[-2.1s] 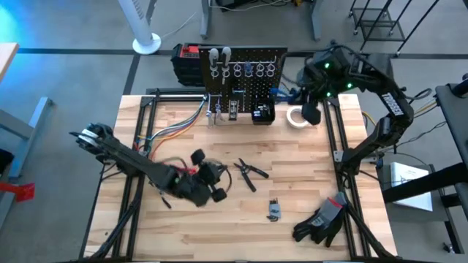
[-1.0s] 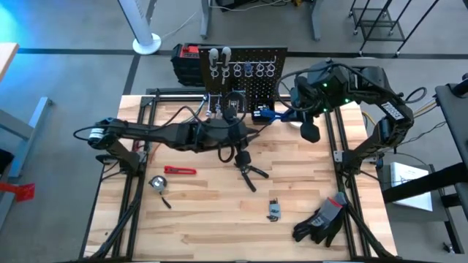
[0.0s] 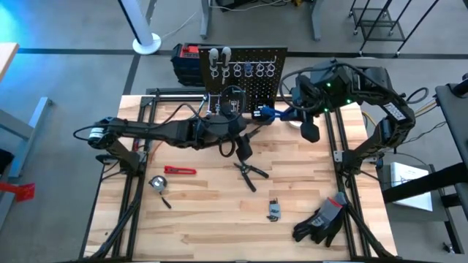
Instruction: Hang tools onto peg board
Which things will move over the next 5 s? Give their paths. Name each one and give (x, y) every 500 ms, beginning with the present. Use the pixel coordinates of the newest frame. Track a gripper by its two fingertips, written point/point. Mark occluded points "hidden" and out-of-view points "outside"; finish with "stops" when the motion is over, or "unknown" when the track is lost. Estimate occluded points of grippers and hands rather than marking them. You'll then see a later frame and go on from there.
blue T-handle hex key: (271, 115) (271, 114) (270, 112) (270, 107) (271, 99) (270, 96) (281, 69) (283, 51) (282, 43) (279, 47) (275, 56)
robot's left gripper: (255, 121)/(259, 130) (259, 129)/(259, 129) (262, 128)/(262, 128) (266, 121)/(266, 121) (268, 118)/(268, 118) (268, 115)/(268, 115) (255, 112)/(258, 115) (252, 124)/(255, 127) (241, 133)/(243, 136) stops
robot's right gripper: (282, 118)/(282, 118) (281, 118)/(281, 116) (296, 101)/(298, 92) (276, 123)/(277, 116) (269, 110)/(270, 104) (265, 102)/(265, 100) (274, 75)/(274, 75) (280, 49)/(280, 49) (273, 47)/(273, 47) (275, 51)/(275, 51) (271, 62)/(272, 61)

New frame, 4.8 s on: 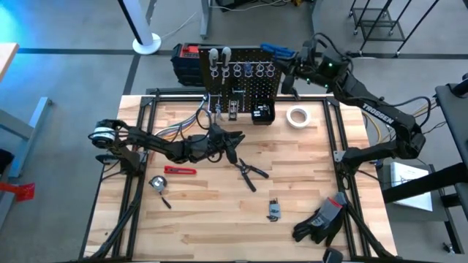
blue T-handle hex key: (276, 53) (273, 61) (271, 66) stops
robot's left gripper: (243, 133)/(245, 136) (243, 133)/(245, 136) (242, 137)/(244, 140) (226, 149)/(228, 152) (217, 161)/(219, 164) (216, 163)/(218, 166) (219, 167)/(221, 170) (221, 167)/(224, 170) (209, 168)/(211, 171) (194, 182)/(195, 185) (183, 178)/(185, 182)
robot's right gripper: (272, 59)/(272, 59) (272, 63)/(275, 58) (290, 77)/(292, 68) (283, 126)/(283, 119) (278, 151)/(278, 146) (272, 163)/(273, 158) (267, 176)/(267, 171) (257, 176)/(259, 170) (263, 176)/(264, 171) (268, 175)/(268, 171) (269, 177)/(270, 173)

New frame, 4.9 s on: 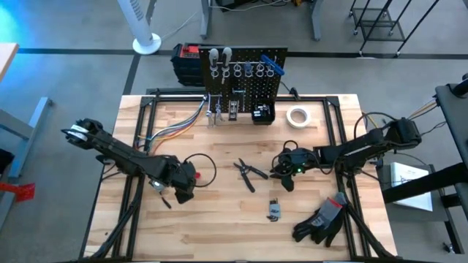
silver tape measure with strap: (159, 185) hidden hidden hidden hidden hidden (234, 167) (248, 150) (258, 132) (258, 112) (257, 113)
robot's left gripper: (184, 180)/(186, 183) (167, 196)/(168, 200) (163, 197)/(162, 201) (164, 199)/(164, 199) (192, 201)/(192, 201) (207, 186)/(207, 186) (226, 161)/(226, 161) (240, 138)/(240, 138) (242, 121)/(242, 121) (243, 123)/(243, 123) (240, 119)/(240, 119)
robot's right gripper: (269, 176)/(270, 172) (270, 178)/(270, 174) (270, 178)/(270, 174) (270, 178)/(270, 174) (266, 177)/(266, 173) (260, 185)/(259, 180) (249, 178)/(249, 169) (255, 177)/(255, 169) (259, 177)/(259, 170) (261, 177)/(261, 169) (268, 174)/(269, 167)

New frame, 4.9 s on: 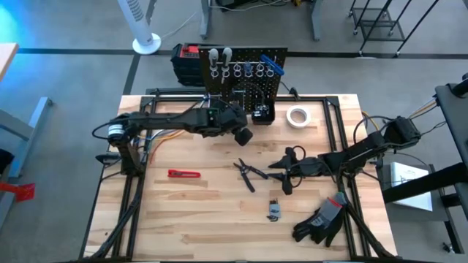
silver tape measure with strap: (257, 113) hidden hidden hidden hidden hidden hidden hidden hidden (248, 127) (247, 126)
robot's left gripper: (239, 120)/(239, 120) (239, 118)/(239, 118) (238, 118)/(238, 118) (239, 118)/(239, 118) (239, 118)/(239, 118) (240, 119)/(240, 119) (239, 121)/(239, 121) (240, 117)/(240, 117) (239, 115)/(239, 116) (239, 120)/(242, 123) (227, 142)/(229, 146)

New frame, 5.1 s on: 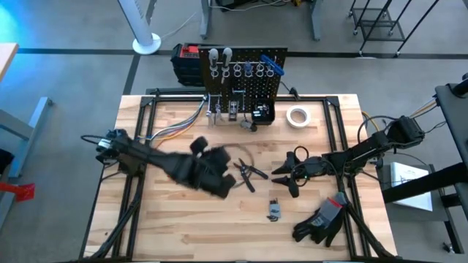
black wire stripper pliers: (249, 174) (249, 174) (249, 174) (249, 174) (249, 174) (252, 176) (256, 169) (259, 161) (261, 158) (262, 156) (264, 153)
robot's left gripper: (224, 150)/(227, 153) (222, 172)/(224, 175) (219, 173)/(221, 176) (214, 173)/(216, 176) (216, 176)/(218, 179) (217, 178)/(219, 180) (221, 177)/(223, 179) (229, 171)/(231, 175) (250, 165)/(255, 173) (258, 162)/(261, 169) (261, 164)/(263, 171)
robot's right gripper: (271, 181)/(271, 174) (267, 178)/(268, 171) (262, 172)/(263, 167) (255, 177)/(257, 169) (257, 173)/(258, 171) (258, 173)/(259, 171) (263, 166)/(264, 164) (267, 160)/(268, 158) (268, 158)/(269, 155) (270, 156)/(272, 154) (271, 155)/(273, 153)

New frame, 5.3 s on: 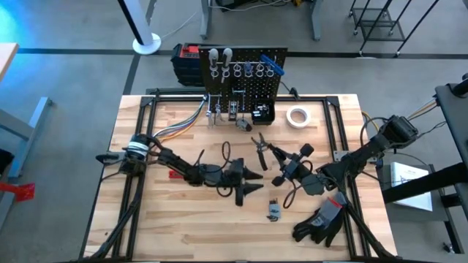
black wire stripper pliers: (265, 150) (262, 150) (270, 143) (272, 142) (272, 142) (269, 142) (269, 142) (269, 142) (267, 143) stops
robot's left gripper: (263, 176)/(264, 183) (262, 160)/(264, 167) (260, 169)/(262, 174) (253, 180)/(255, 184) (232, 174)/(234, 178) (230, 176)/(233, 181) (230, 177)/(233, 182) (227, 176)/(229, 180) (219, 172)/(221, 176) (228, 173)/(230, 178) (232, 172)/(234, 177)
robot's right gripper: (274, 152)/(276, 150) (273, 154)/(273, 154) (273, 157)/(273, 157) (274, 161)/(274, 160) (272, 159)/(275, 154) (264, 160)/(266, 156) (268, 172)/(269, 169) (267, 170)/(268, 168) (268, 150)/(268, 150) (262, 181)/(262, 181) (271, 160)/(272, 158)

